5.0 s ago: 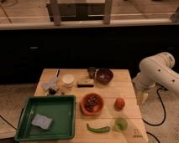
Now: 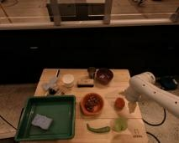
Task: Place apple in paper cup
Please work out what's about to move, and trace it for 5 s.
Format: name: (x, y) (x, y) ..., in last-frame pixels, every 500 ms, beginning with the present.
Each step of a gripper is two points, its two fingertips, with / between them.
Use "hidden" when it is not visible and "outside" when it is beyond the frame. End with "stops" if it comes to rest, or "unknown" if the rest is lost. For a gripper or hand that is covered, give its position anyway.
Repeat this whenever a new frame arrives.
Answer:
robot's right gripper: (131, 113)/(120, 96) (131, 113)/(120, 97) (131, 113)/(119, 97) (132, 113)/(119, 98) (132, 113)/(118, 98) (132, 113)/(118, 99) (133, 113)/(118, 99) (133, 113)/(118, 100) stops

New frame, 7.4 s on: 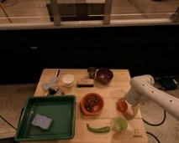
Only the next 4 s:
red apple: (122, 106) (122, 106) (122, 107) (123, 107) (123, 107) (123, 108) (123, 108) stops
robot's right gripper: (135, 116)/(119, 102) (135, 116)/(120, 103) (135, 117)/(120, 103) (136, 117)/(120, 104) (136, 117)/(121, 104) (136, 118)/(121, 104) (137, 118)/(121, 104) (137, 118)/(121, 104) (134, 118)/(121, 107)

